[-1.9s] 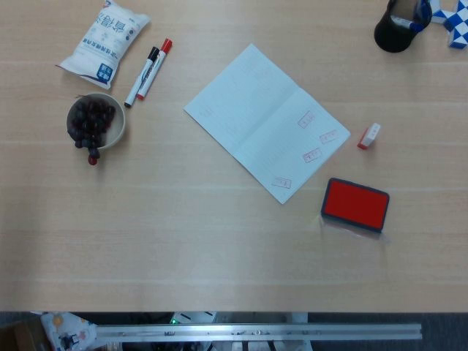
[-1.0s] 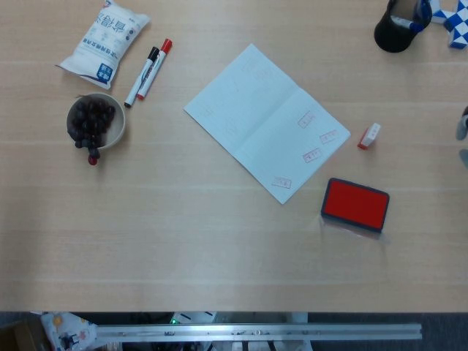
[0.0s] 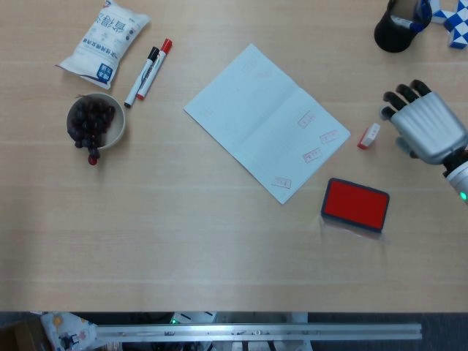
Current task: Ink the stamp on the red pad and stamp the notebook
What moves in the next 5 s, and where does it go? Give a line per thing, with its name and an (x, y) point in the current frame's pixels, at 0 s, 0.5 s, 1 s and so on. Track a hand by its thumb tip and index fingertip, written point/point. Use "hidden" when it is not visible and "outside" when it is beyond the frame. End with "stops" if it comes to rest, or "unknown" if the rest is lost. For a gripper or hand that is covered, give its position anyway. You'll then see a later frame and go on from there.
small white and red stamp: (369, 136) (369, 136) (369, 136) (365, 136) (364, 136) (364, 136) (361, 138) (361, 171) (360, 191) (357, 199) (353, 200)
five-fingered robot hand: (399, 141)/(384, 117) (385, 143)/(371, 123) (377, 140)/(364, 120) (374, 143)/(364, 124) (374, 143)/(363, 126) (371, 143)/(362, 126) (369, 144)/(360, 128) (367, 175)/(358, 161) (365, 194)/(351, 180) (361, 201)/(345, 187) (358, 203)/(341, 189)

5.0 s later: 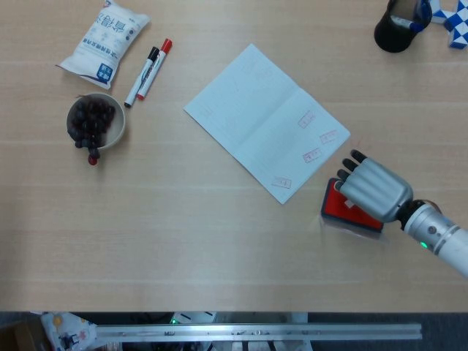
small white and red stamp: (353, 200) (352, 201) (353, 202) (345, 183) (319, 161) (294, 159) (284, 157) (282, 159) (279, 160) stops
five-fingered robot hand: (358, 203)/(341, 189) (357, 203)/(340, 189) (357, 204)/(341, 190) (349, 187)/(335, 172) (325, 165)/(311, 150) (299, 162)/(284, 148) (290, 159)/(273, 146) (285, 161)/(269, 148) (283, 163)/(267, 150) stops

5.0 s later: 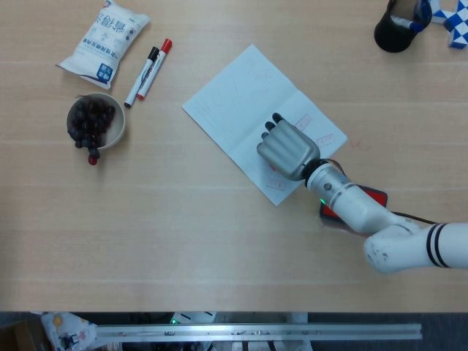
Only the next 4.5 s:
small white and red stamp: (278, 162) (278, 162) (296, 141) (355, 133) (380, 132) stops
five-fingered robot hand: (281, 165)/(264, 152) (281, 165)/(264, 152) (301, 144)/(285, 129) (361, 137)/(346, 120) (385, 136)/(371, 119) (380, 139)/(367, 122) (380, 141)/(366, 123) (383, 141)/(364, 114) (411, 133)/(391, 95) (450, 122)/(436, 80)

